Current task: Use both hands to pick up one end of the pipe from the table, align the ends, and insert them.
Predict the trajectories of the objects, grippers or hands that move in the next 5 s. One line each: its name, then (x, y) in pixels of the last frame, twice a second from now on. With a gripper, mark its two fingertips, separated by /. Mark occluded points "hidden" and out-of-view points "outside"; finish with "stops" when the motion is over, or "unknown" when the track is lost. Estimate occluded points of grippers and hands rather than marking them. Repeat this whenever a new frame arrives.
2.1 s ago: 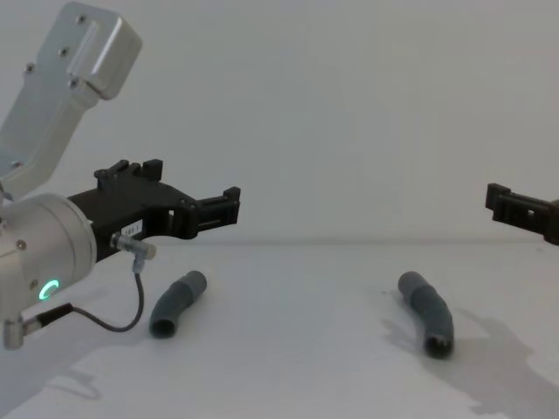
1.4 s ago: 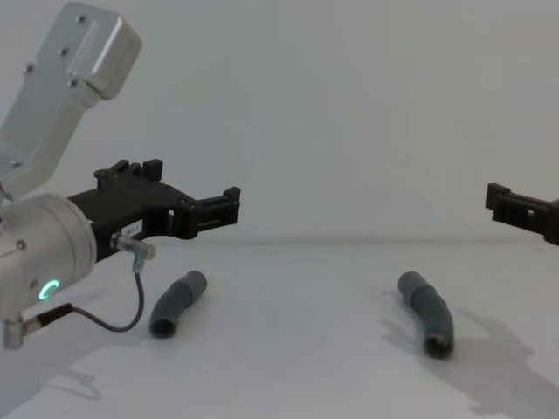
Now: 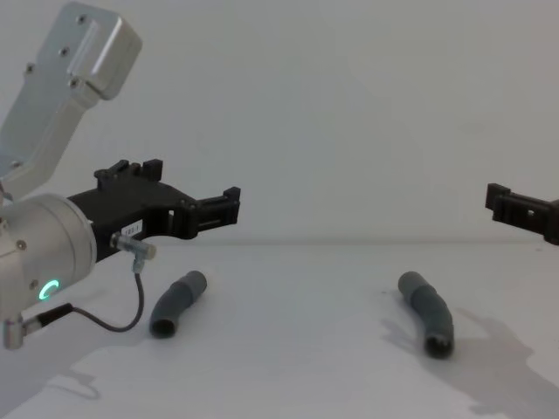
robot's left gripper: (162, 167)/(234, 195) (164, 170)/(233, 197) (164, 175)/(228, 199) (181, 177)/(243, 201) (179, 186)/(243, 214) (167, 200)/(235, 225) (150, 233)/(221, 252) (137, 253)/(208, 268) (136, 273)/(207, 287) (138, 288)/(207, 302) (142, 297)/(210, 312)

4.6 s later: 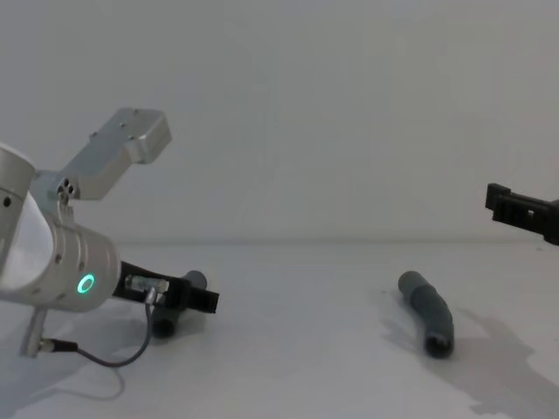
robot's left gripper: (138, 289)/(208, 304) (142, 298)/(210, 313) (146, 302)/(211, 316) (150, 305)/(207, 317) (152, 306)/(203, 317) (155, 307)/(200, 316) (158, 308)/(196, 316) (161, 309)/(192, 316) (164, 310)/(188, 315) stops

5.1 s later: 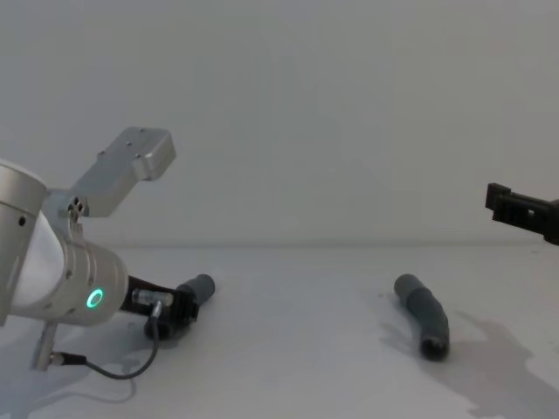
gray hose with white connector: (182, 303) (204, 271) (228, 230) (254, 177) (270, 177) (270, 179) (271, 180) (276, 184) (281, 188) (282, 190) (287, 191)
robot's left gripper: (165, 310)/(187, 315) (177, 301)/(198, 306) (214, 236)/(234, 240) (241, 183)/(261, 187) (259, 182)/(276, 189) (253, 189)/(268, 199) (254, 186)/(268, 196) (260, 187)/(273, 197) (264, 196)/(277, 207) (266, 199)/(278, 209) (268, 200)/(279, 211)

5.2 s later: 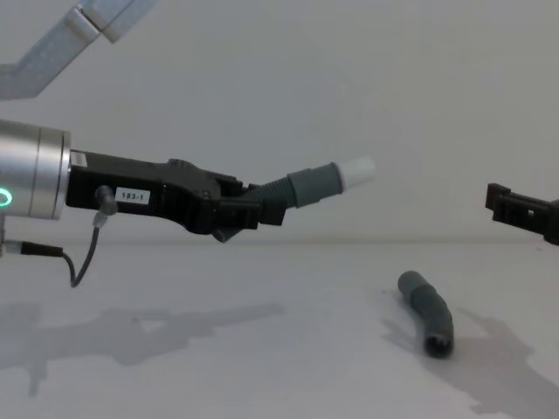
robot's right gripper: (491, 191)/outside (491, 191)/outside (491, 191)/outside (491, 191)/outside (492, 197)/outside (472, 221)/(550, 210) (428, 246)/(502, 231) (402, 261)/(474, 242) (393, 276)/(461, 254) (398, 291)/(466, 269) (403, 300)/(470, 281)

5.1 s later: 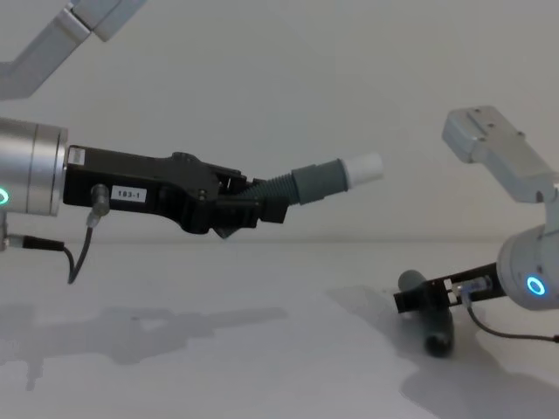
robot's right gripper: (403, 301)/(470, 282) (402, 307)/(469, 292) (397, 312)/(465, 299) (401, 312)/(451, 303) (419, 310)/(438, 306) stops

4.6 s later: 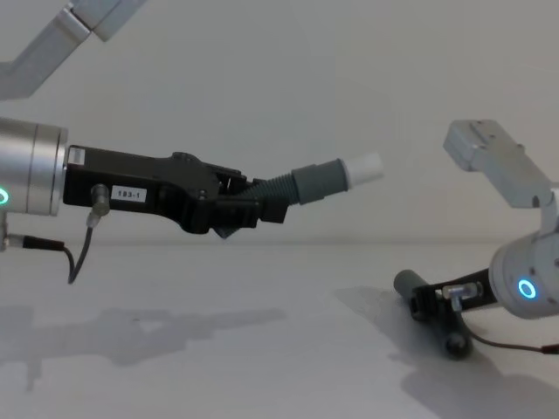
gray corrugated hose: (434, 313) (438, 312) (441, 310) (470, 292) (511, 267) (544, 244) (550, 222) (553, 202) (549, 187) (540, 180) (533, 175)
robot's right gripper: (419, 309)/(437, 306) (419, 309)/(437, 306) (419, 308)/(437, 304) (450, 284)/(466, 276) (504, 266)/(518, 255) (531, 247)/(542, 232) (537, 226)/(542, 207) (545, 211)/(546, 189) (536, 199)/(535, 176) (523, 193)/(521, 169) (512, 186)/(508, 161)

